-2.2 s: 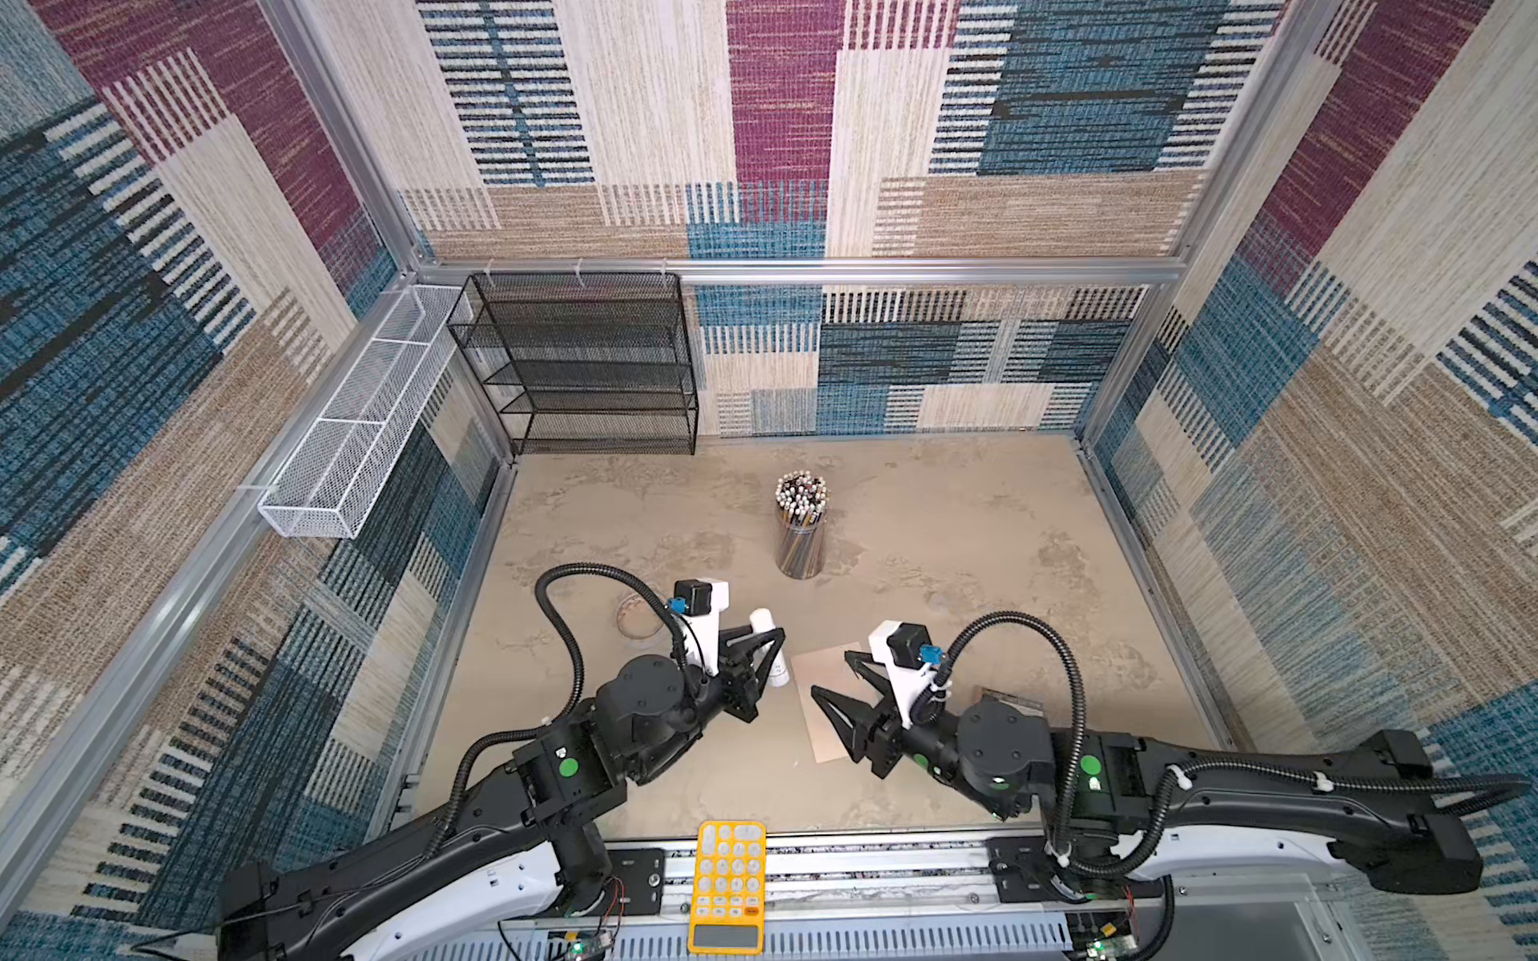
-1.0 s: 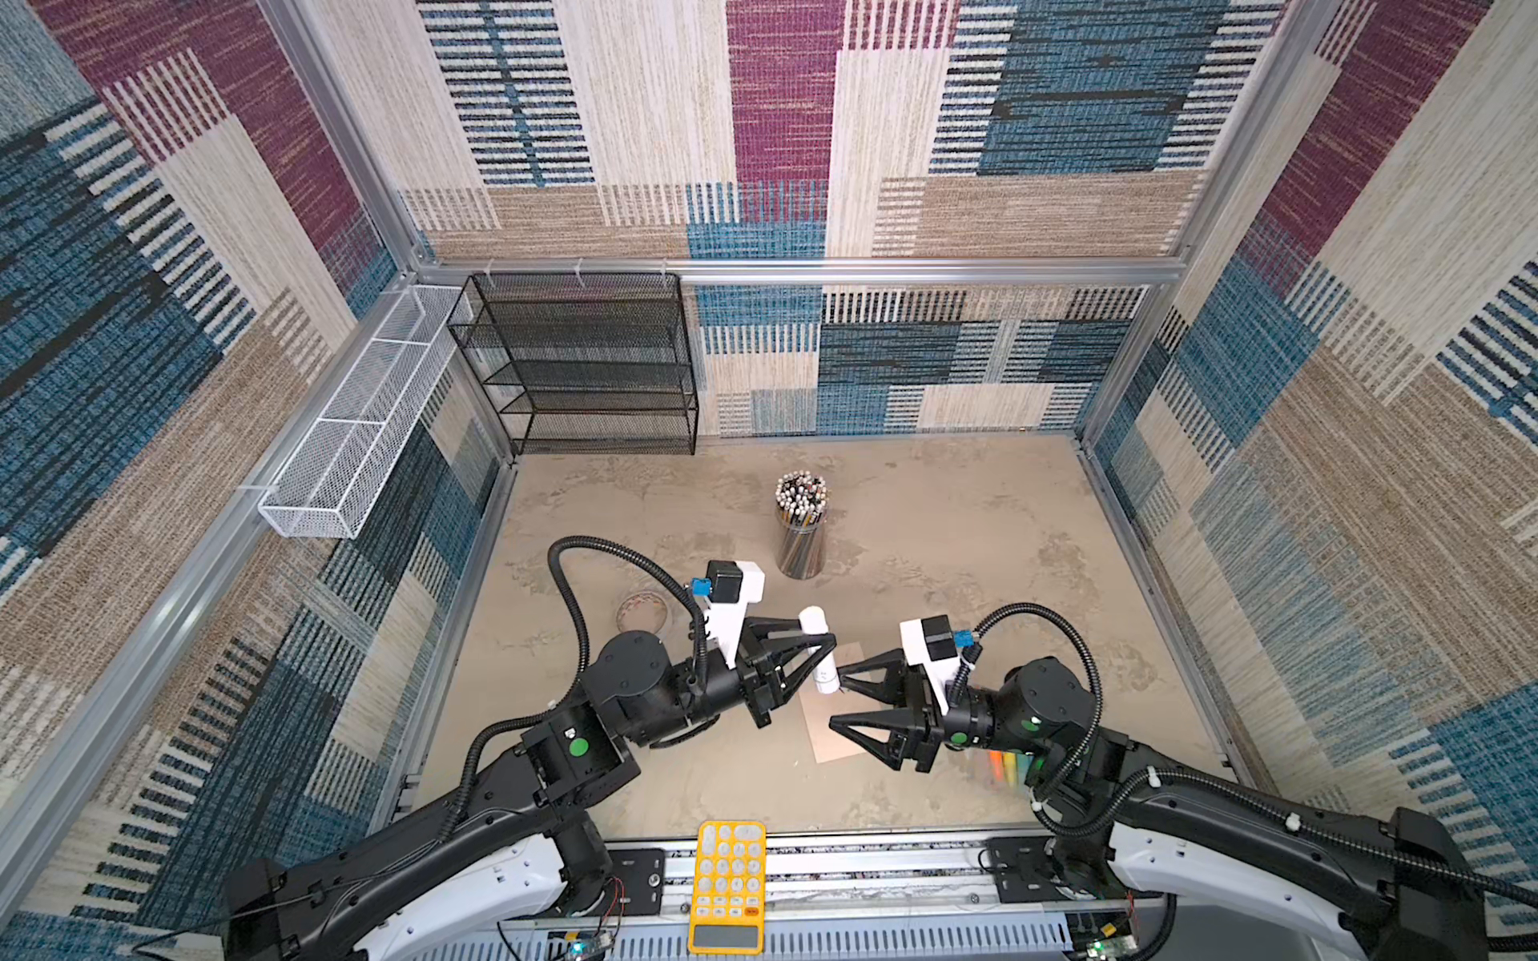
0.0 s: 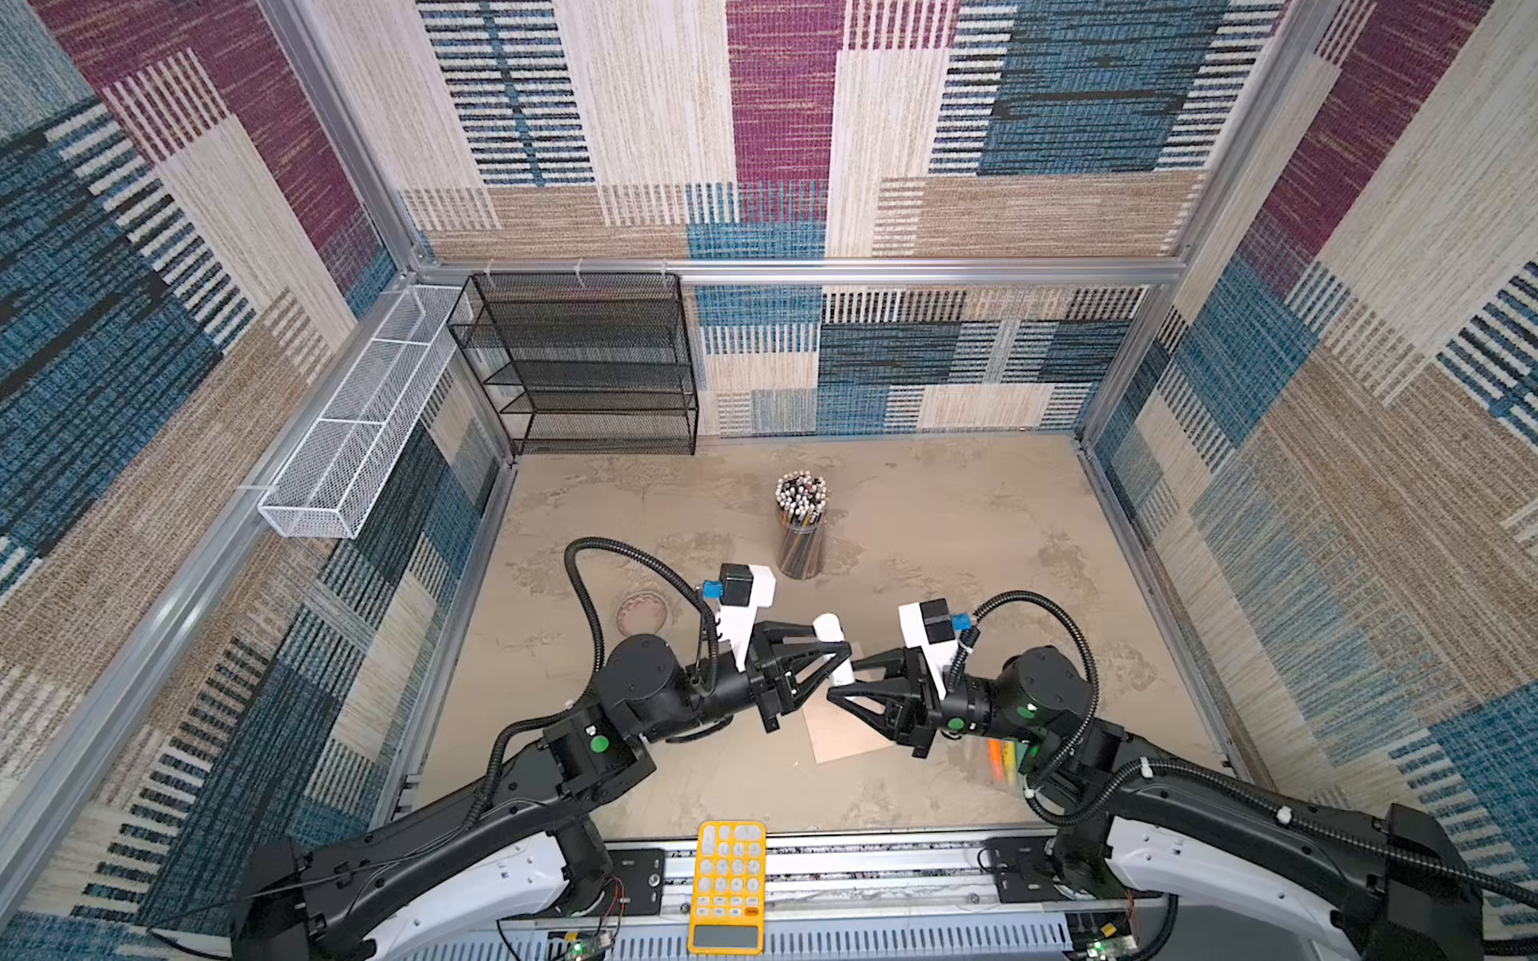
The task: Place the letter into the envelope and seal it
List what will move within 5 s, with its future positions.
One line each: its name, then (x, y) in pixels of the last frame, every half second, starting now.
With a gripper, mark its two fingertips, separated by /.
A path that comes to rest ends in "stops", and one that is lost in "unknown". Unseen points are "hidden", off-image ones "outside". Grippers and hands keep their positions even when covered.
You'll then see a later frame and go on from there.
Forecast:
white glue stick: (834, 653) (836, 653) (833, 653) (830, 656) (826, 658) (824, 657) (819, 647) (800, 636) (776, 631) (765, 631) (803, 649)
robot's left gripper: (840, 635)/(847, 646) (837, 635)/(850, 655) (848, 644)/(852, 650) (830, 642)/(837, 652) (834, 648)/(841, 659) (834, 648)/(842, 659) (824, 637)/(832, 647) (808, 623)/(820, 630) (789, 618)/(802, 623) (764, 618)/(776, 623) (819, 640)/(827, 651)
robot's right gripper: (829, 692)/(829, 677) (830, 692)/(830, 676) (829, 697)/(829, 670) (835, 711)/(836, 673) (827, 708)/(827, 677) (826, 704)/(826, 685) (826, 687)/(828, 672) (801, 675)/(810, 661) (785, 666)/(800, 656) (817, 694)/(843, 662) (826, 719)/(828, 675)

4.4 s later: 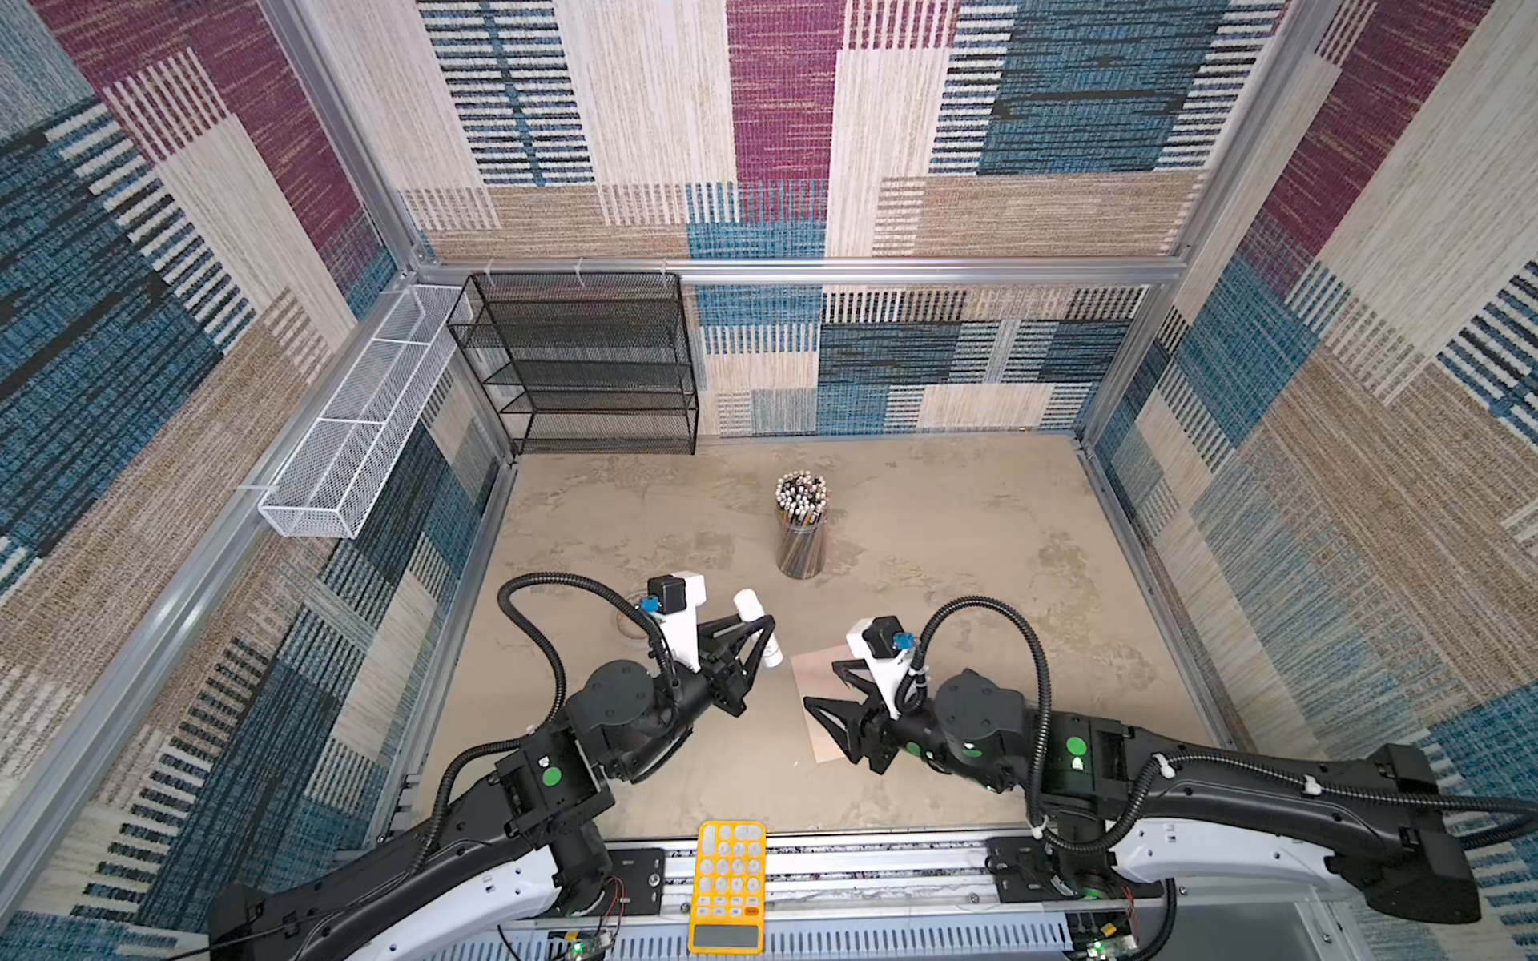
white glue stick: (757, 627) (796, 646) (827, 660) (825, 653) (815, 637) (793, 625) (786, 629) (781, 643) (822, 662) (834, 665) (837, 661)
robot's left gripper: (759, 616)/(772, 621) (812, 638)/(820, 648) (832, 645)/(839, 656) (834, 642)/(841, 653) (815, 626)/(825, 635) (799, 618)/(811, 624) (788, 622)/(801, 627) (781, 629)/(792, 637) (829, 646)/(837, 658) (840, 649)/(847, 661) (844, 645)/(852, 658)
robot's right gripper: (806, 699)/(835, 667) (827, 715)/(832, 671) (825, 720)/(821, 684) (822, 704)/(821, 688) (816, 680)/(821, 666) (791, 669)/(803, 657) (786, 674)/(806, 657) (829, 679)/(849, 647) (829, 731)/(823, 686) (828, 716)/(824, 696) (829, 712)/(826, 695)

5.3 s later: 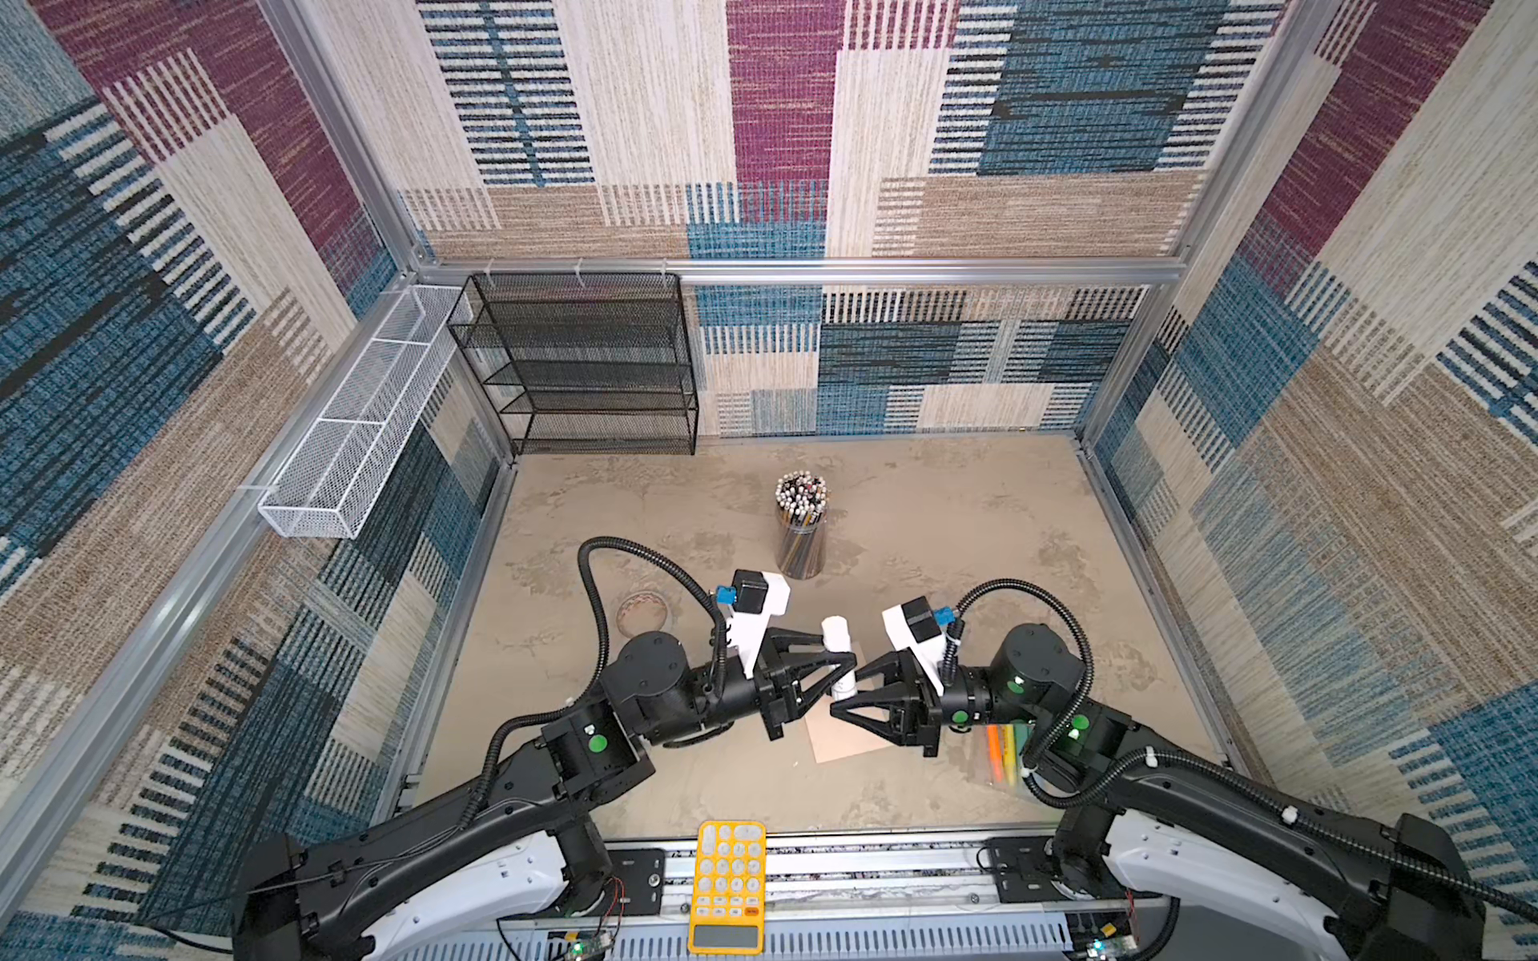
white glue stick: (839, 658) (837, 642) (834, 629) (822, 629) (795, 639) (822, 663) (837, 671) (846, 674) (846, 664) (834, 646) (813, 628)
robot's left gripper: (844, 643)/(852, 656) (838, 629)/(848, 640) (834, 621)/(847, 629) (822, 620)/(836, 628) (789, 626)/(802, 635) (829, 647)/(837, 661) (844, 656)/(850, 670) (853, 656)/(859, 670) (855, 658)/(861, 672) (835, 631)/(844, 642) (815, 616)/(827, 623)
robot's right gripper: (831, 710)/(829, 692) (835, 683)/(837, 669) (824, 675)/(832, 662) (816, 671)/(829, 656) (841, 684)/(863, 648) (846, 721)/(839, 676) (849, 729)/(837, 696) (849, 727)/(837, 696) (847, 719)/(840, 701) (840, 681)/(840, 665) (806, 668)/(816, 654)

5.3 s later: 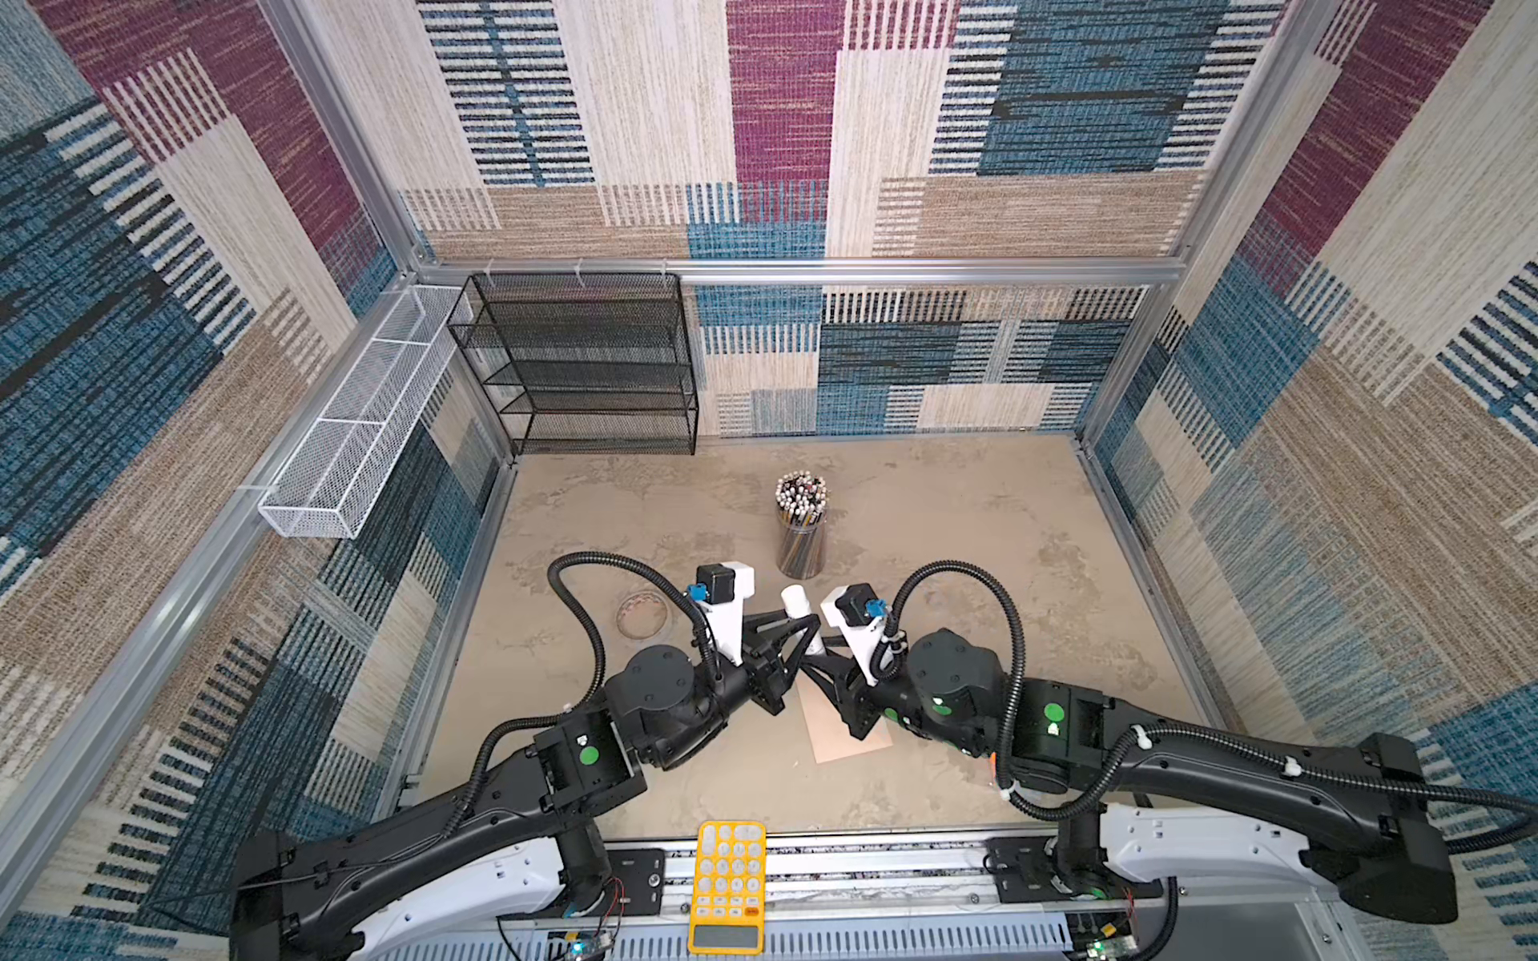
white glue stick: (803, 622) (768, 621) (789, 637) (820, 652) (832, 656) (833, 656) (833, 650) (832, 641) (824, 631) (812, 618) (799, 618)
robot's left gripper: (803, 612)/(816, 618) (770, 611)/(783, 616) (785, 622)/(796, 630) (829, 640)/(837, 650) (834, 641)/(841, 652) (835, 640)/(842, 651) (837, 638)/(844, 648) (828, 631)/(837, 640) (826, 624)/(836, 632) (810, 609)/(823, 613) (793, 613)/(807, 617)
robot's right gripper: (797, 660)/(810, 646) (809, 675)/(837, 642) (838, 693)/(848, 653) (834, 722)/(828, 680) (835, 715)/(830, 686) (834, 711)/(829, 683) (833, 700)/(830, 681) (839, 680)/(842, 666) (826, 675)/(834, 661) (813, 653)/(826, 640) (803, 648)/(825, 629)

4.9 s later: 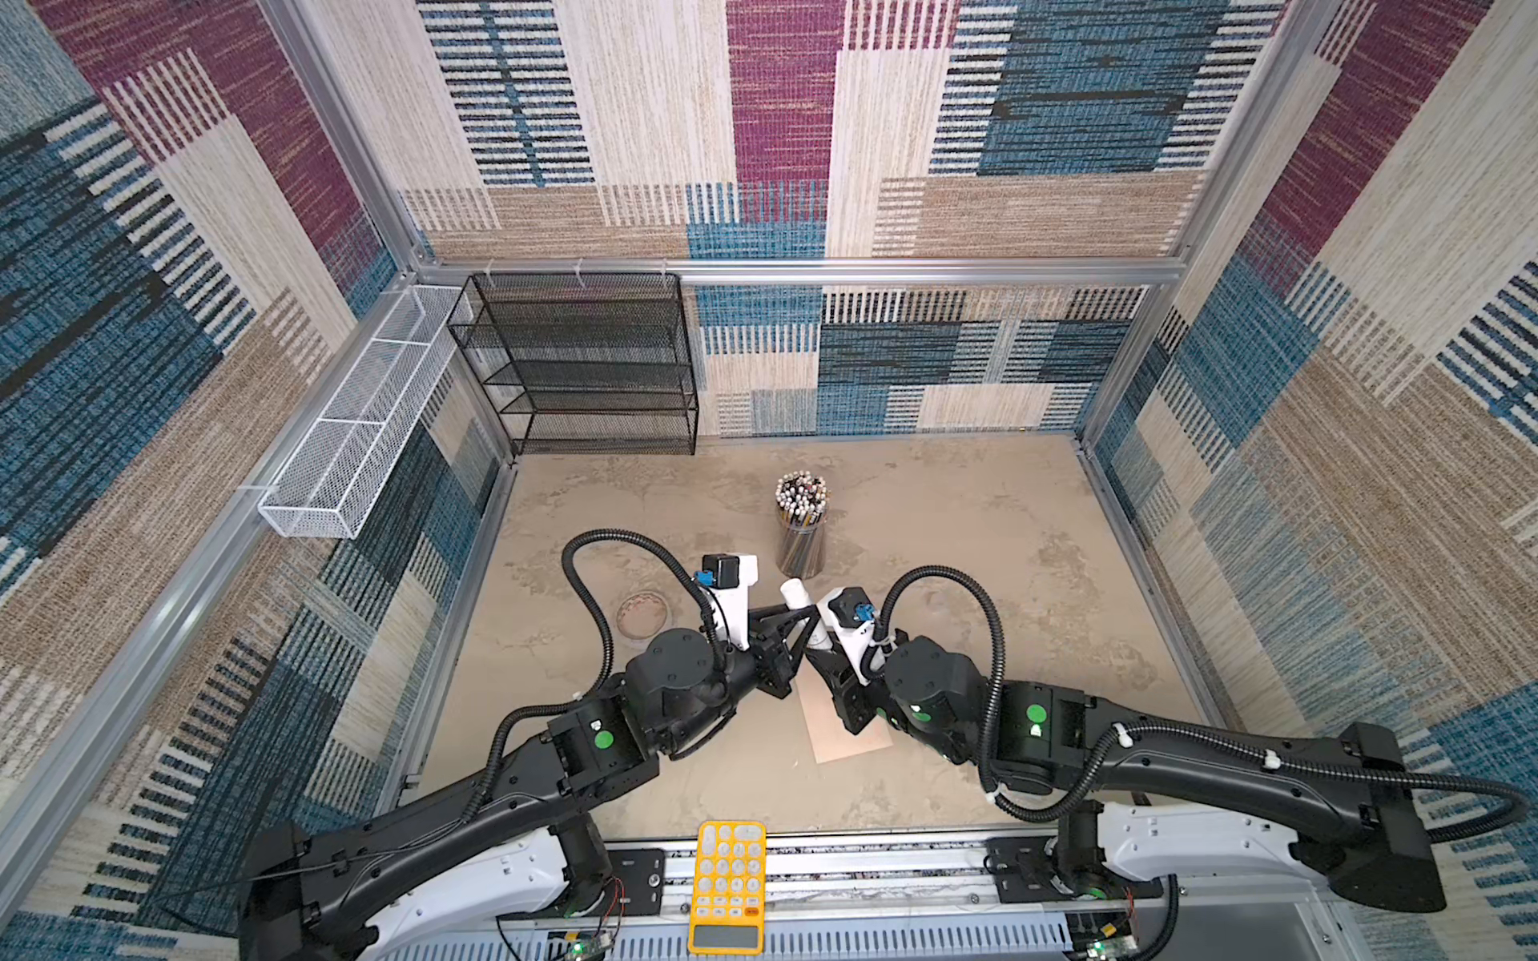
white glue stick: (805, 615) (776, 629) (810, 670) (827, 674) (835, 675) (833, 668) (820, 647) (805, 627) (771, 625) (788, 649) (796, 658)
robot's left gripper: (802, 606)/(815, 610) (774, 620)/(787, 625) (813, 657)/(820, 670) (838, 661)/(844, 675) (841, 663)/(847, 676) (836, 658)/(843, 672) (819, 632)/(829, 642) (803, 619)/(815, 626) (770, 614)/(783, 620) (787, 638)/(800, 646) (794, 658)/(807, 667)
robot's right gripper: (806, 651)/(822, 637) (809, 674)/(837, 640) (834, 707)/(843, 665) (831, 734)/(825, 693) (831, 728)/(827, 703) (829, 718)/(827, 699) (819, 683)/(821, 667) (798, 667)/(808, 652) (806, 699)/(833, 658) (847, 641)/(885, 614) (833, 645)/(870, 619)

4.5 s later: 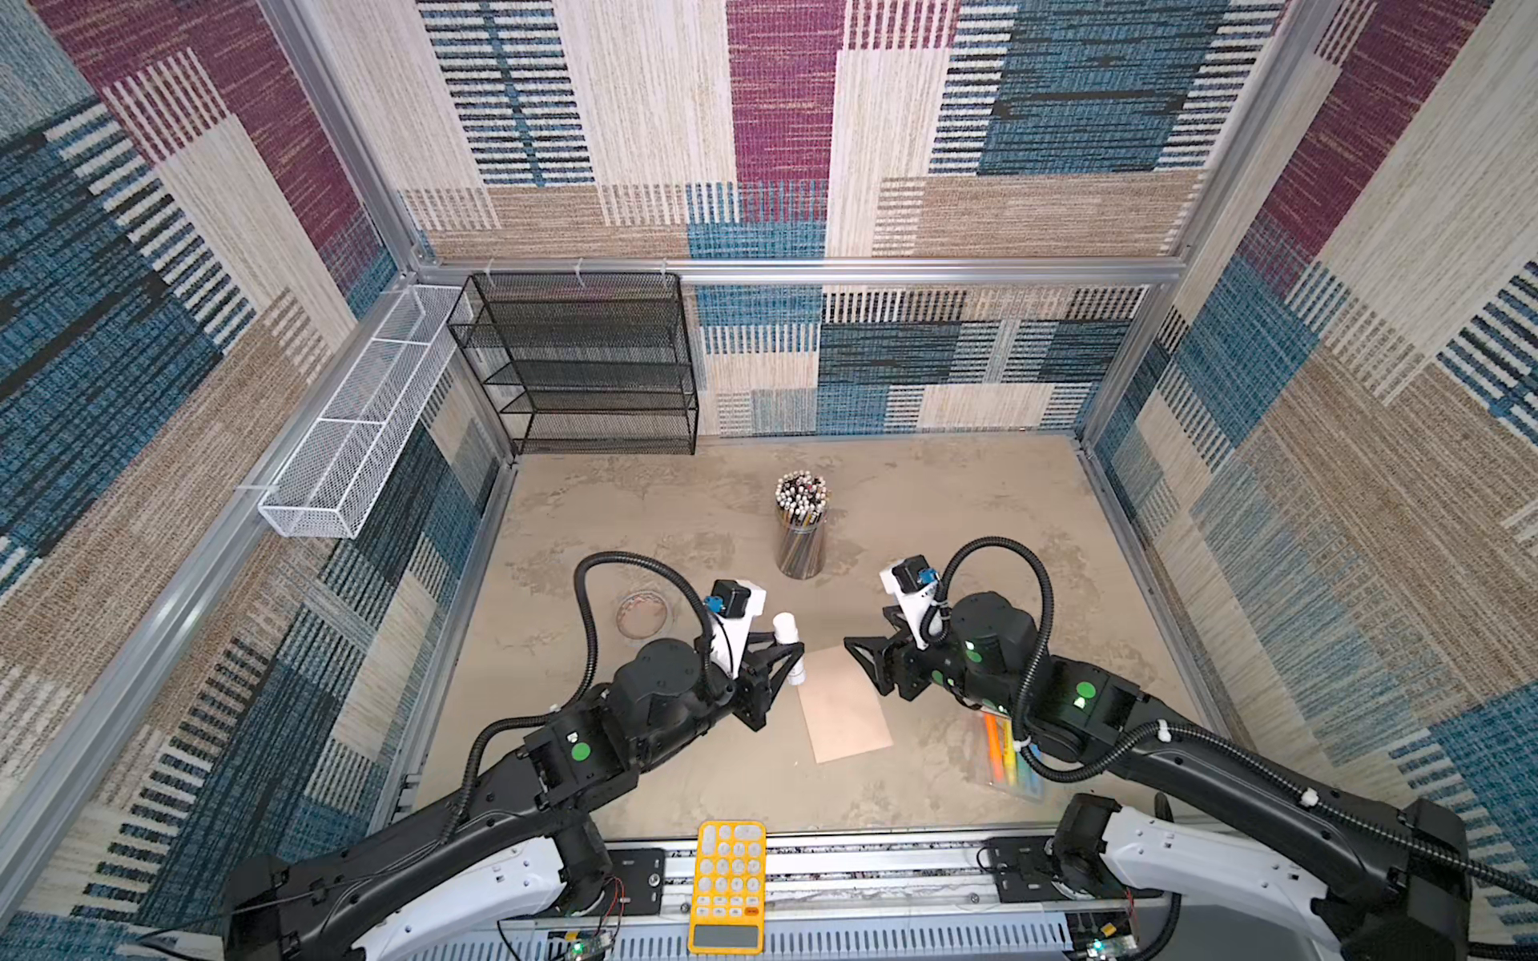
white glue stick: (788, 649) (796, 658) (805, 663) (818, 660) (821, 659) (822, 658) (820, 662) (810, 678) (814, 688) stops
robot's left gripper: (787, 638)/(800, 646) (794, 658)/(807, 667) (807, 666)/(820, 676) (819, 666)/(832, 677) (821, 657)/(840, 674) (825, 664)/(836, 674) (823, 670)/(836, 683) (808, 685)/(820, 697) (812, 691)/(823, 705) stops
robot's right gripper: (847, 641)/(885, 614) (833, 645)/(870, 619) (810, 660)/(845, 636) (810, 657)/(824, 648) (817, 647)/(827, 640) (821, 641)/(832, 634) (826, 632)/(861, 615) (883, 572)/(931, 570) (940, 595)/(980, 602) (929, 587)/(962, 594) (927, 597)/(956, 602)

